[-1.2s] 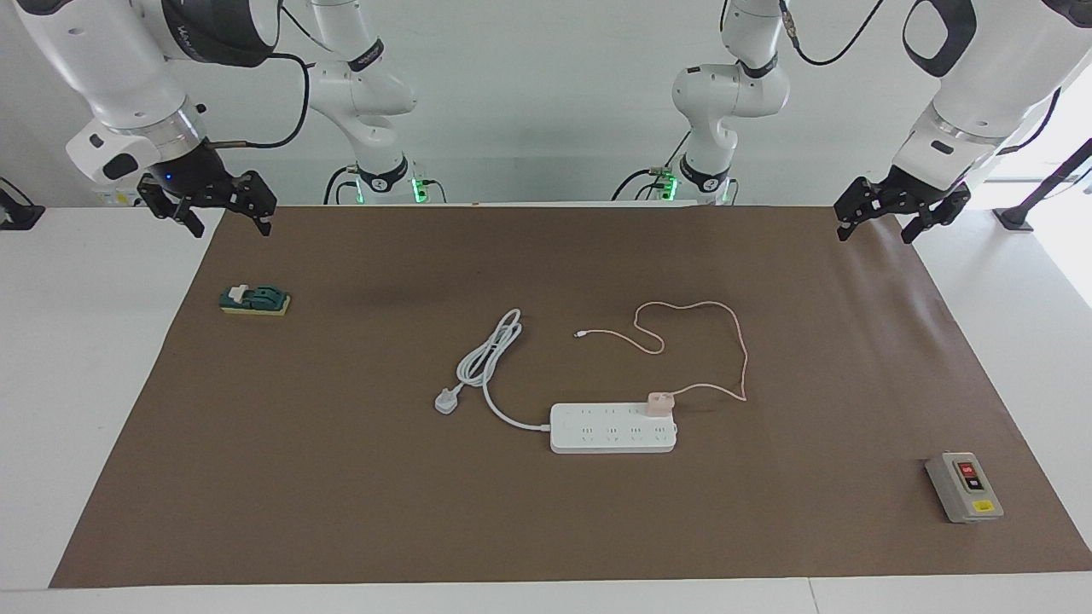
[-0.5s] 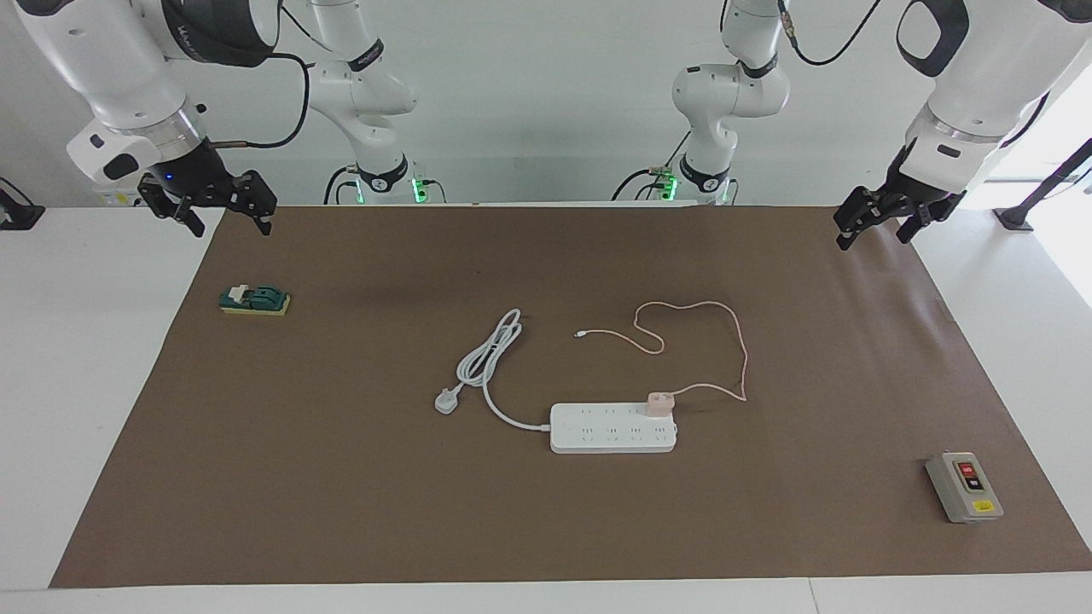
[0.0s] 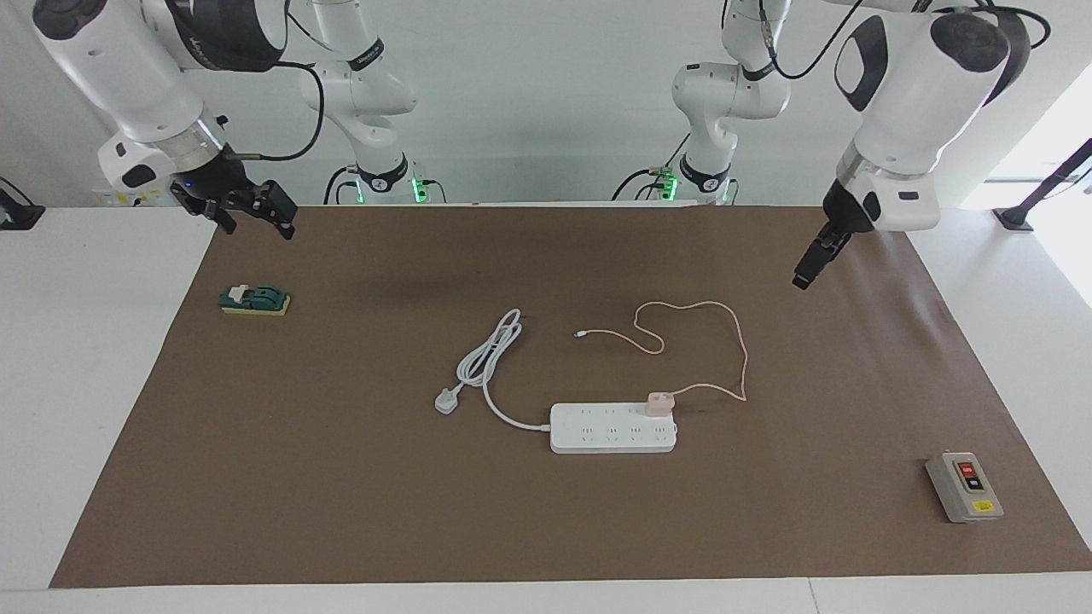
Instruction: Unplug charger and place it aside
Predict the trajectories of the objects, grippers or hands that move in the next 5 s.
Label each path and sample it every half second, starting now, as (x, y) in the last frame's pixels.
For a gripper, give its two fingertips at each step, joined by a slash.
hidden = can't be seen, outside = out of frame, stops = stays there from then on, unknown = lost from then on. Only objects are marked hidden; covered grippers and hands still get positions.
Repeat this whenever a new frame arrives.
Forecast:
robot's left gripper: (801, 286)/(827, 252) (752, 353)/(758, 309) (714, 396)/(711, 351) (679, 414)/(673, 369) (676, 426)/(669, 380) (668, 426)/(662, 380) (663, 423)/(658, 385) (659, 413)/(657, 398) stops
robot's right gripper: (237, 230)/(292, 236) (359, 270)/(391, 293) (473, 303)/(487, 342) (539, 341)/(544, 386) (571, 384)/(575, 432) (572, 398)/(577, 445) (577, 397)/(584, 442) (568, 404)/(574, 449) stops

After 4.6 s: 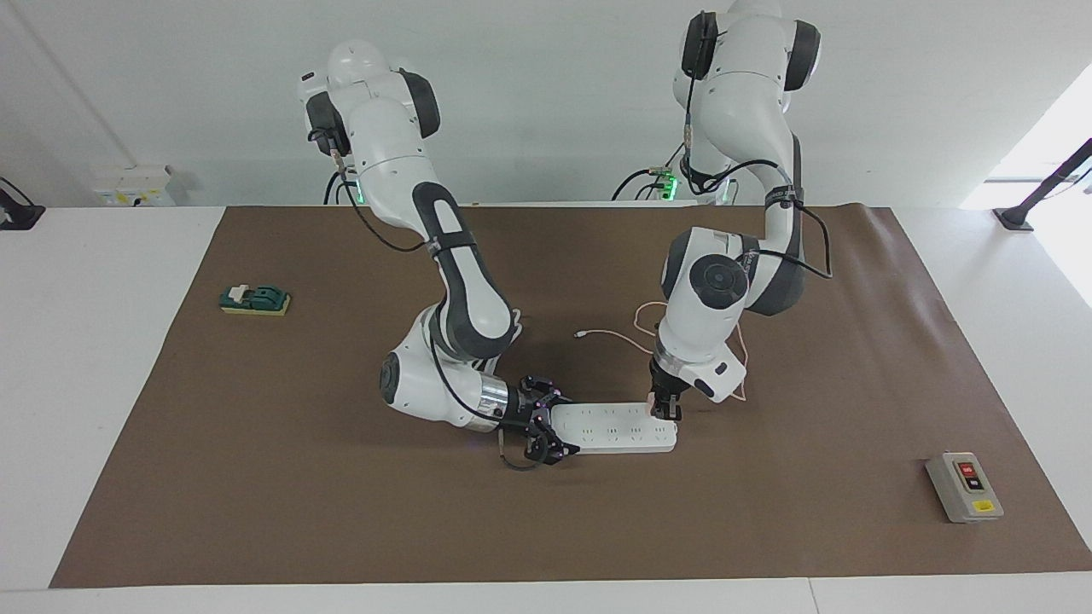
pink charger with cable: (660, 404) (660, 399) (666, 381) (702, 356) (741, 330) (775, 307) (819, 308) (833, 331) stops
robot's left gripper: (658, 413)/(657, 398) (660, 409)/(658, 394) (667, 390)/(668, 374) (681, 367)/(690, 355) (740, 319)/(754, 313) (768, 301)/(784, 299) (795, 305)/(827, 302) (821, 303)/(866, 298) (857, 273)/(907, 266) (868, 227)/(920, 218) (849, 237)/(900, 230)
robot's right gripper: (568, 406)/(574, 448) (568, 406)/(574, 448) (568, 406)/(574, 448) (567, 405)/(574, 450) (569, 401)/(576, 447) (528, 365)/(540, 410) (446, 308)/(473, 345) (299, 283)/(346, 302) (201, 266)/(266, 265) (168, 219)/(235, 216) (183, 218)/(247, 215)

